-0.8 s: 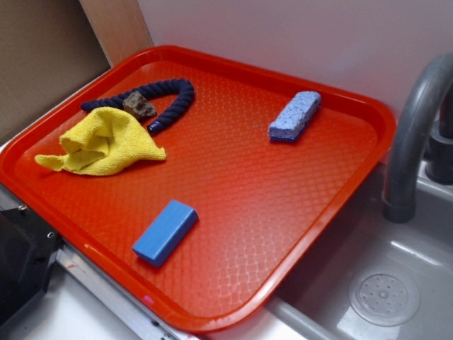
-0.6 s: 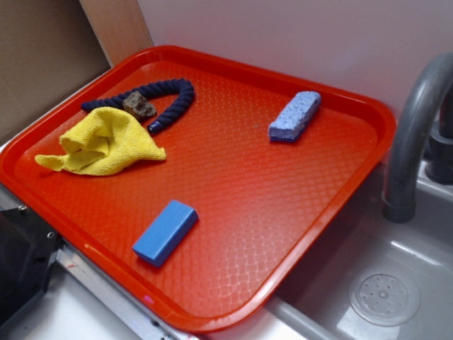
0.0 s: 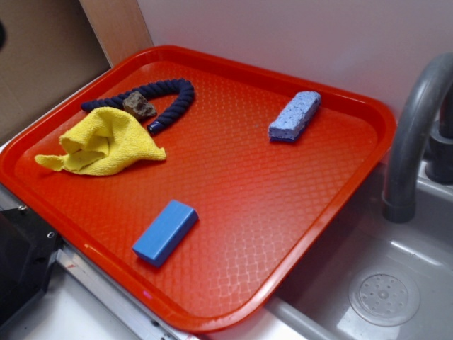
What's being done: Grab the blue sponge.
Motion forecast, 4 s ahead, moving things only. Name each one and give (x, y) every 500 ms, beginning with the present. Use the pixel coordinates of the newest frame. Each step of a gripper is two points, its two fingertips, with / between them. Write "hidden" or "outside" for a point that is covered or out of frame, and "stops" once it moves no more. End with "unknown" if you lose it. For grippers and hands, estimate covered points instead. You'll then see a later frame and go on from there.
light blue sponge: (294, 116) (294, 116) (294, 116) (294, 116) (294, 116) (294, 116) (292, 115) (235, 86) (202, 68)
robot's right gripper: outside/(9, 34) (100, 54)/(141, 74) (193, 110)/(240, 140) (226, 99)/(275, 117) (264, 105)/(312, 119) (276, 117)/(321, 132) (289, 118)/(318, 129) (243, 79)/(270, 93) (168, 72)/(196, 85)

